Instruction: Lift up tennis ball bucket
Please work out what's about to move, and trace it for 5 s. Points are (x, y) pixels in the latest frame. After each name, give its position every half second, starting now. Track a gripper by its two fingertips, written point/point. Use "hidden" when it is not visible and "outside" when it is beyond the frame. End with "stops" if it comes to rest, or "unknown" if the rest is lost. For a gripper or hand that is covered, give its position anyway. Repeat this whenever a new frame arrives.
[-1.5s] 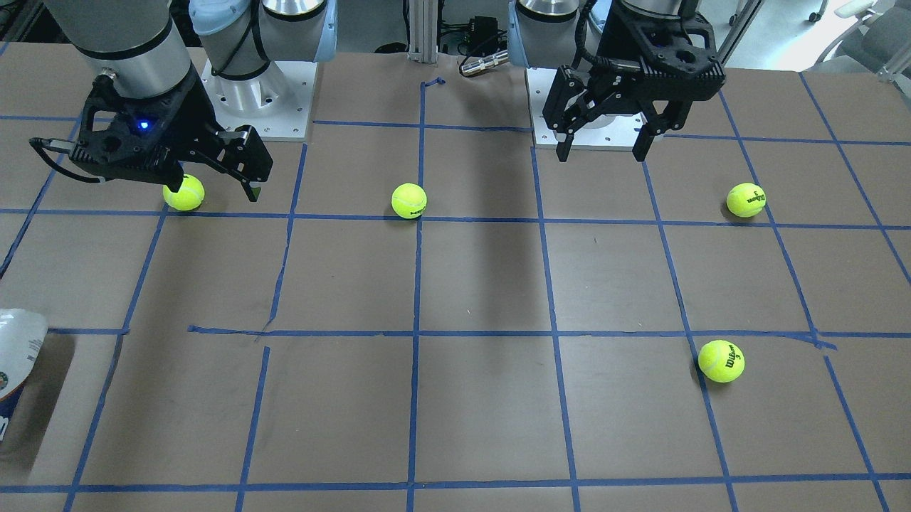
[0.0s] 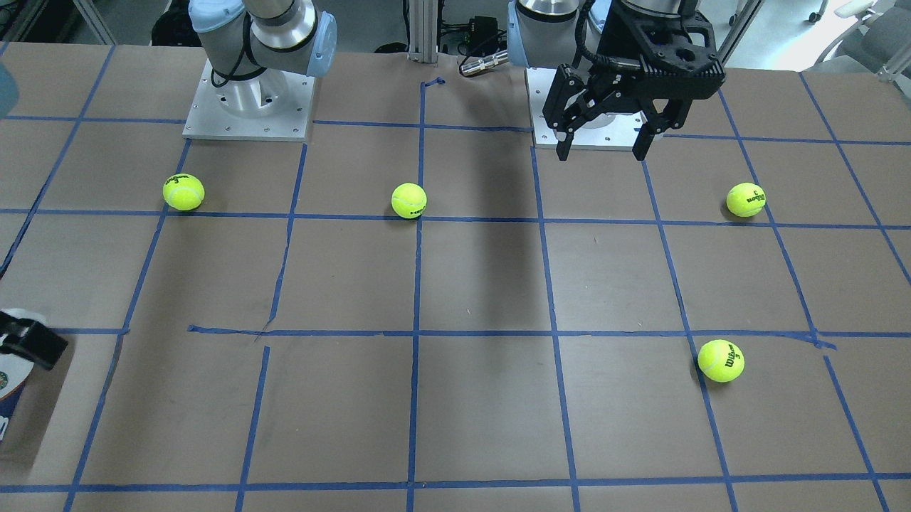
clear tennis ball can with white and blue label: (4, 374) (6, 374) (7, 373) (8, 373) (8, 375) (7, 377) (29, 381) (51, 386) (91, 385) (152, 377) (213, 369)
robot's right gripper: (53, 357)/outside outside outside outside (4, 439)/outside (2, 446)/outside outside (42, 445)/outside (142, 428)/(86, 467) (244, 400)/(211, 451) (293, 357)/(282, 407)

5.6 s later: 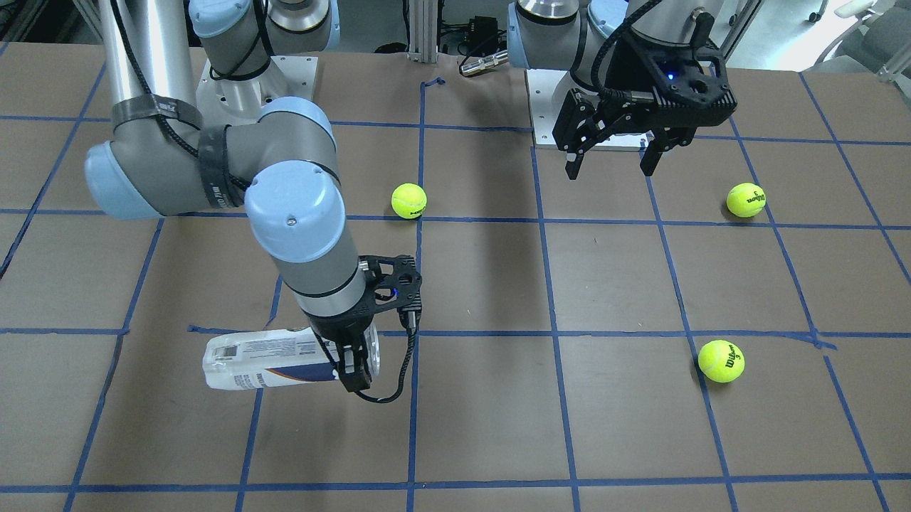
clear tennis ball can with white and blue label: (290, 358) (353, 342) (403, 331) (425, 328) (441, 329) stops
robot's left gripper: (641, 173)/(573, 176) (641, 170)/(573, 173) (641, 173)/(573, 177) (643, 171)/(575, 174) (644, 170)/(576, 173) (647, 166)/(578, 170) (654, 172)/(587, 176) (658, 182)/(598, 191) (608, 256)/(556, 259) (560, 315)/(517, 313) (532, 349)/(498, 347)
robot's right gripper: (364, 333)/(367, 378) (429, 328)/(431, 371) (465, 319)/(463, 359) (480, 317)/(478, 356) (495, 312)/(495, 351) (487, 314)/(484, 363) (419, 334)/(399, 391) (309, 351)/(260, 409) (200, 336)/(125, 382) (176, 286)/(94, 317) (160, 246)/(74, 262)

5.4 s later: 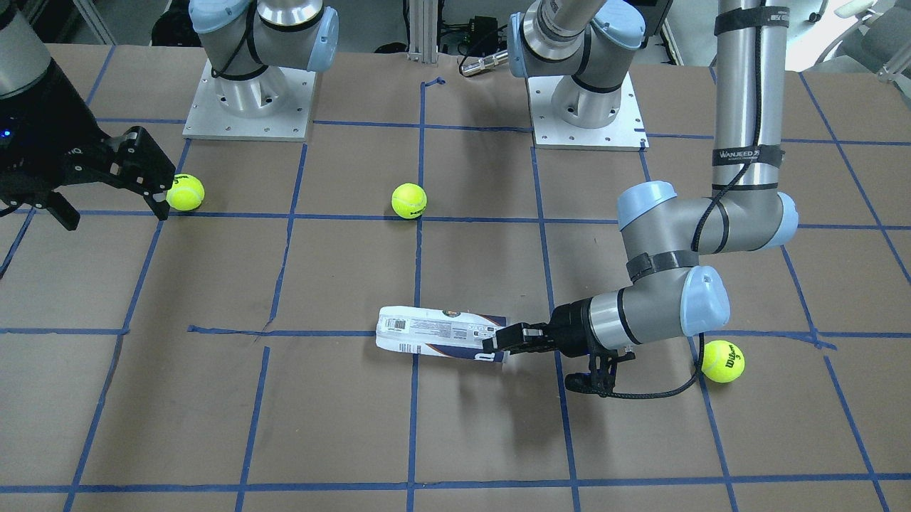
clear tennis ball can with white and blue label: (444, 334) (441, 331) (445, 331) (465, 340) (479, 350) (481, 361) (483, 372) (483, 380) stops
robot's left gripper: (505, 348)/(483, 347) (486, 342)/(477, 342) (483, 337)/(481, 337) (480, 331)/(477, 331) (494, 342)/(490, 342) (483, 350)/(478, 350) (465, 361)/(460, 361) (464, 369)/(460, 369) (466, 381)/(460, 381) (508, 355)/(442, 356) (528, 279)/(450, 280)
robot's right gripper: (164, 216)/(80, 225) (193, 189)/(110, 194) (263, 177)/(183, 179) (284, 181)/(209, 183) (274, 179)/(196, 179) stops

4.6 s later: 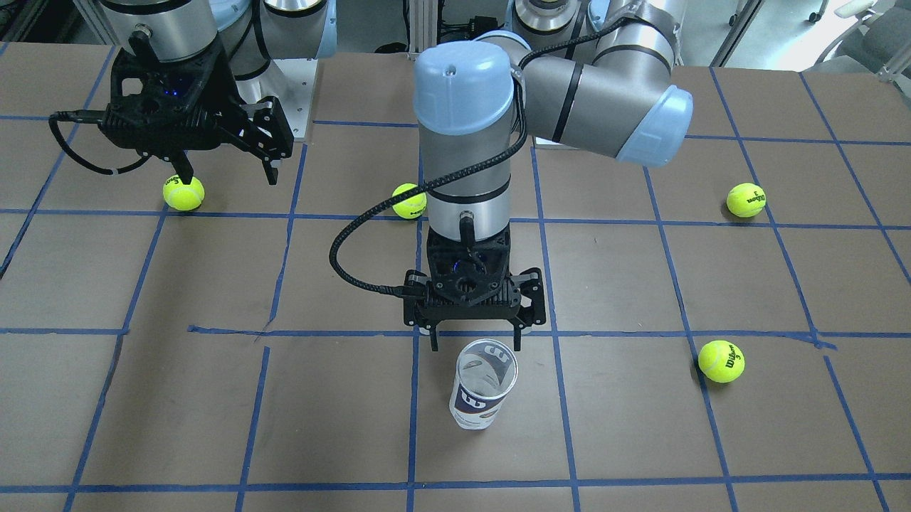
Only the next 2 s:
robot's left gripper: (513, 346)/(440, 347) (535, 248)/(458, 249) (628, 162)/(552, 171) (656, 155)/(585, 164) (650, 164)/(580, 166)

